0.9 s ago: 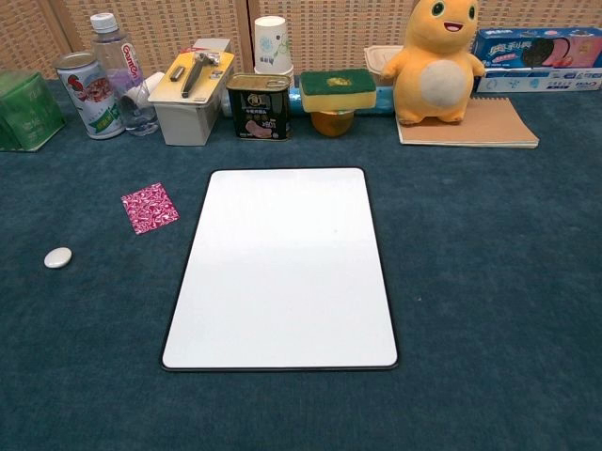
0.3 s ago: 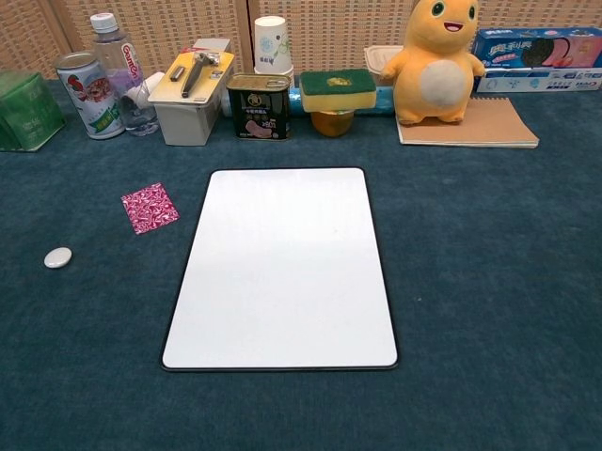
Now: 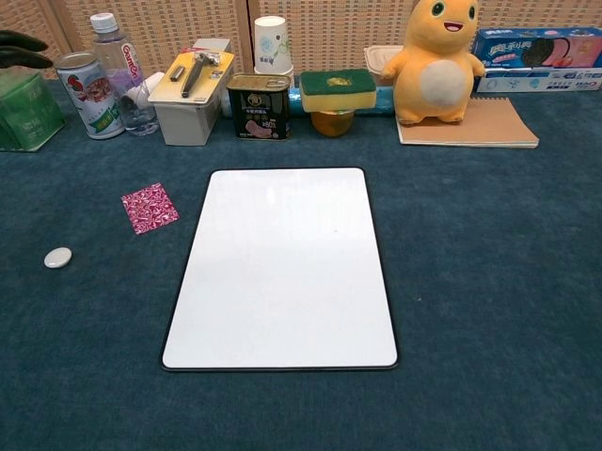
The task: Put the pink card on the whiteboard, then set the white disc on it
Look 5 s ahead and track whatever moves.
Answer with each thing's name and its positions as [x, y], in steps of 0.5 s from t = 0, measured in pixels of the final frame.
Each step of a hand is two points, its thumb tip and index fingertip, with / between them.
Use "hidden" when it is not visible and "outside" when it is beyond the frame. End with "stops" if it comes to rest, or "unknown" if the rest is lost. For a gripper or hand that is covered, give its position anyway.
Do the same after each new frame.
pink patterned card: [150, 208] [150, 208] [150, 208] [150, 208] [147, 210] [142, 210] [142, 200] [175, 198] [234, 229] [255, 239] [255, 239]
silver and black robot hand: [0, 132]/[53, 64] [86, 205]/[177, 142] [95, 220]/[182, 166] [110, 220]/[182, 179] [120, 221]/[177, 191] [121, 220]/[166, 196] [122, 210]/[163, 187] [153, 206]/[197, 181] [209, 231]/[259, 210] [222, 221]/[320, 178] [163, 211]/[243, 133]

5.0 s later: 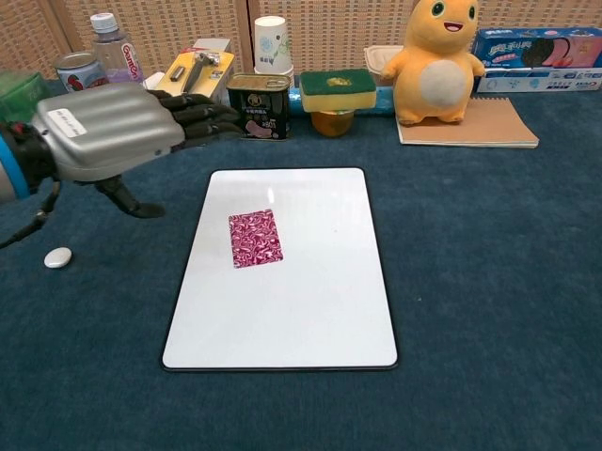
white disc: [57, 257] [57, 257] [57, 257] [60, 255] [73, 244] [128, 217] [207, 222] [226, 224] [231, 231] stops
silver and black robot hand: [163, 211]/[243, 133] [27, 255]/[94, 190] [30, 279]/[78, 229] [47, 278]/[80, 242] [63, 261]/[86, 232] [119, 230]/[138, 206] [199, 235]/[217, 211] [219, 236]/[234, 214] [221, 230]/[263, 169] outside outside

